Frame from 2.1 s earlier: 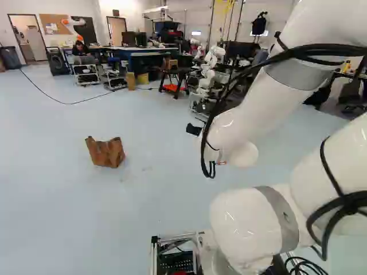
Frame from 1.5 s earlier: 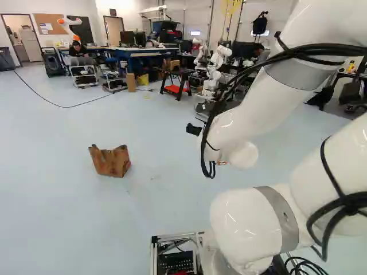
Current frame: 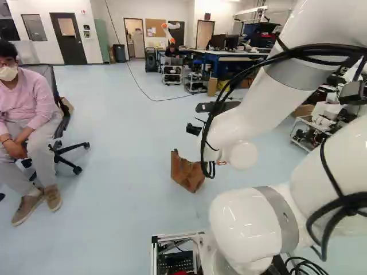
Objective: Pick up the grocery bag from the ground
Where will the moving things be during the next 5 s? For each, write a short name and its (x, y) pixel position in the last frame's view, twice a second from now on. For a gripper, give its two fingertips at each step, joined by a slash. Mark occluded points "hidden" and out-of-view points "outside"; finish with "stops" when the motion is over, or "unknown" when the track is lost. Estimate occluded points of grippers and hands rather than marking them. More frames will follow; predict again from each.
brown paper grocery bag: (188, 172) (197, 191) (200, 197) stops
black robot gripper: (188, 128)/(225, 126) (188, 128)/(225, 126) (185, 122)/(221, 121) (186, 131)/(219, 130) (187, 139)/(216, 139) (188, 148)/(214, 148) (188, 159)/(212, 159) (188, 170)/(208, 163) (191, 180)/(203, 171) (192, 190)/(201, 179) (192, 195)/(200, 184)

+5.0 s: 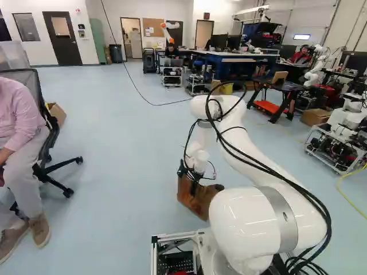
brown paper grocery bag: (200, 197) (200, 197) (199, 197) (199, 196) (199, 193) (200, 189) (201, 180) (202, 169) (203, 158) (204, 149) (205, 146)
black robot gripper: (192, 195)/(200, 184) (193, 196)/(200, 186) (194, 192)/(198, 187) (196, 188)/(197, 187) (196, 185)/(198, 183) (197, 180)/(198, 179) (198, 173)/(199, 171) (199, 163)/(201, 161) (201, 154)/(203, 152) (203, 146)/(204, 144) (203, 143)/(205, 141)

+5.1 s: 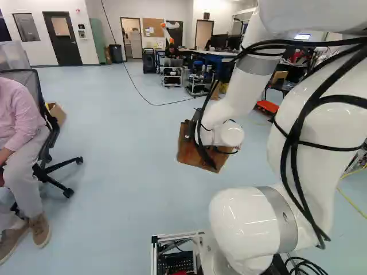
brown paper grocery bag: (205, 146) (204, 145) (203, 143) (201, 140) (198, 135) (196, 132) (194, 129) (192, 127) stops
black robot gripper: (204, 143)/(205, 141) (204, 141)/(205, 139) (204, 139)/(205, 138) (204, 136)/(205, 135) (204, 133)/(206, 132) (204, 130)/(206, 129) (204, 128)/(206, 128) stops

